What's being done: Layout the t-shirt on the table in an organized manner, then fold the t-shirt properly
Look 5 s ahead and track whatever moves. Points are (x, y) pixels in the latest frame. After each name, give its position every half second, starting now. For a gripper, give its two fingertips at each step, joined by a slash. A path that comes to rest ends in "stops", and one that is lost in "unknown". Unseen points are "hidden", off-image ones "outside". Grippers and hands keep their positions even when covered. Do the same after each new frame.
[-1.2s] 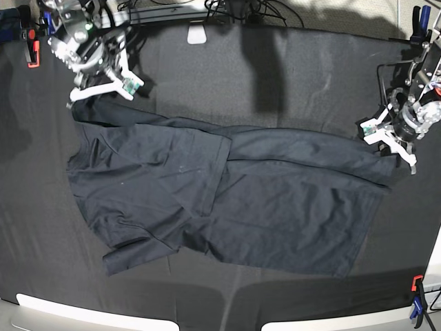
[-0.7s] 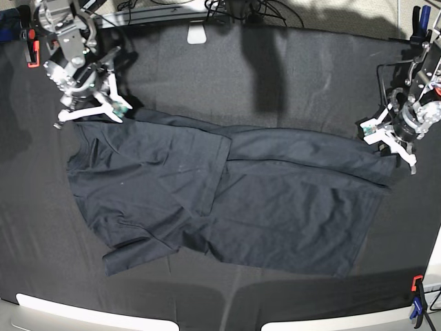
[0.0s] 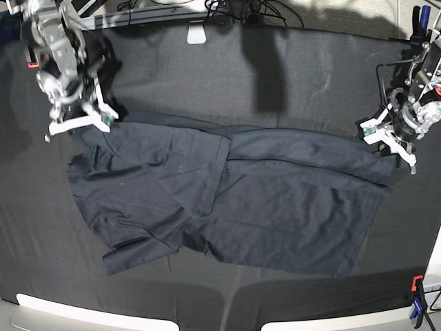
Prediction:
dark grey t-shirt: (223, 194) (223, 194) (223, 194) (223, 194) (222, 179) (222, 166) (221, 153) (221, 145) stops
robot's left gripper: (377, 140)/(377, 139) (377, 140)/(377, 139) (377, 140)/(377, 140) (377, 140)/(377, 140) (387, 123)/(387, 122) (392, 82)/(392, 81) (388, 70)/(388, 69) (396, 59)/(396, 43) (396, 124)/(390, 106) (403, 206)/(390, 197) (398, 240)/(386, 243)
robot's right gripper: (89, 105)/(83, 114) (92, 106)/(84, 119) (100, 106)/(92, 121) (102, 113)/(100, 116) (99, 87)/(99, 88) (81, 63)/(81, 65) (79, 56)/(78, 57) (83, 52)/(82, 58) (94, 87)/(91, 92) (113, 161)/(94, 173) (125, 183)/(105, 194)

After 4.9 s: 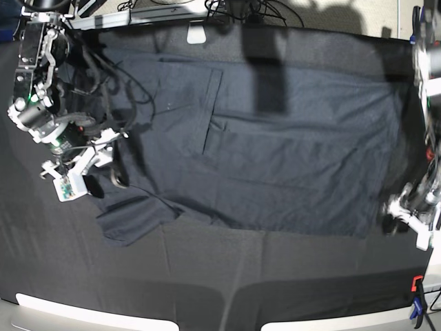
robot's left gripper: (397, 235)/(386, 236) (385, 221)/(373, 222) (368, 222)/(356, 223) (363, 221)/(362, 221) (363, 220)/(362, 220) (363, 221)/(362, 221) (363, 221)/(362, 221) (368, 221)/(367, 221) (368, 221)/(368, 221) (365, 229)/(364, 229) (378, 236)/(378, 237)
robot's right gripper: (126, 185)/(105, 196) (125, 176)/(105, 186) (125, 176)/(105, 187) (118, 208)/(95, 217) (125, 226)/(107, 231) (104, 212)/(87, 214) (129, 234)/(110, 237) (101, 224)/(84, 226) (108, 199)/(91, 203) (107, 208)/(107, 208) (100, 218)/(100, 219)

